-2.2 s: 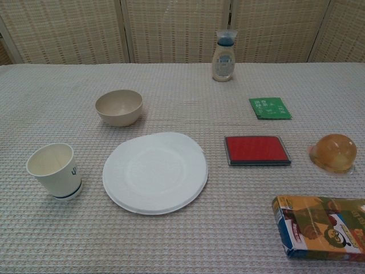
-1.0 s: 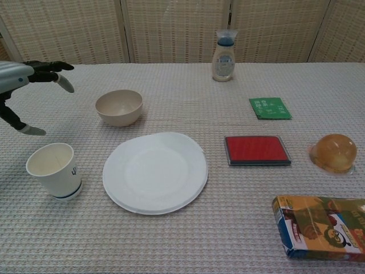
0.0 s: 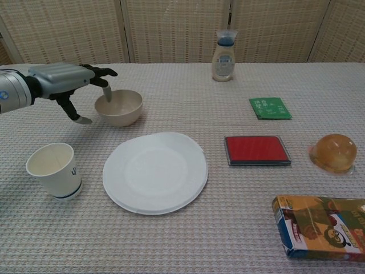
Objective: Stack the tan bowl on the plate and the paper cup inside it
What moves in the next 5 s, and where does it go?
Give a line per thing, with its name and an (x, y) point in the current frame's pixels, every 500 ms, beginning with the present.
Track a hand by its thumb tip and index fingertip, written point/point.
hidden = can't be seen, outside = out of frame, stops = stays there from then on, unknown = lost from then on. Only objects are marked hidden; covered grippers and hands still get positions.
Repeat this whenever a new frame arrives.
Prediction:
tan bowl: (119, 108) (119, 108) (121, 105) (125, 99) (131, 103) (141, 120) (148, 141) (151, 151) (154, 156) stops
robot hand: (91, 122)/(109, 102) (101, 127)/(110, 113) (111, 123)/(111, 113) (121, 119)/(117, 112) (125, 127)/(121, 118) (132, 147)/(127, 138) (136, 168)/(132, 160) (139, 178)/(138, 169) (140, 183)/(148, 172) (95, 173)/(125, 144) (42, 165)/(94, 115)

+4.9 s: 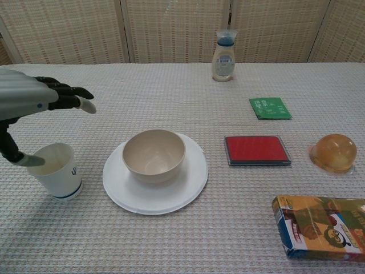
white paper cup: (56, 171) (56, 171) (56, 171) (55, 171) (59, 168) (82, 145) (107, 119) (146, 134) (150, 138) (150, 143) (152, 148)
robot hand: (44, 162)/(95, 112) (26, 185)/(85, 132) (25, 186)/(78, 146) (32, 184)/(72, 154) (40, 180)/(74, 153) (64, 157)/(97, 130) (90, 130)/(122, 104) (130, 144)/(162, 117) (136, 146)/(165, 122) (134, 151)/(165, 126) (131, 155)/(170, 123)

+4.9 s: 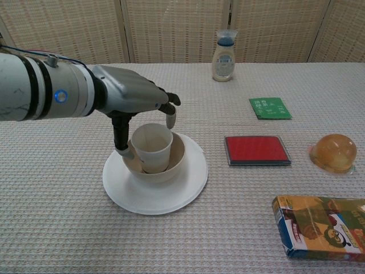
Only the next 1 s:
robot hand: (133, 157)/(170, 128) (120, 147)/(171, 102) (40, 86)/(71, 6)

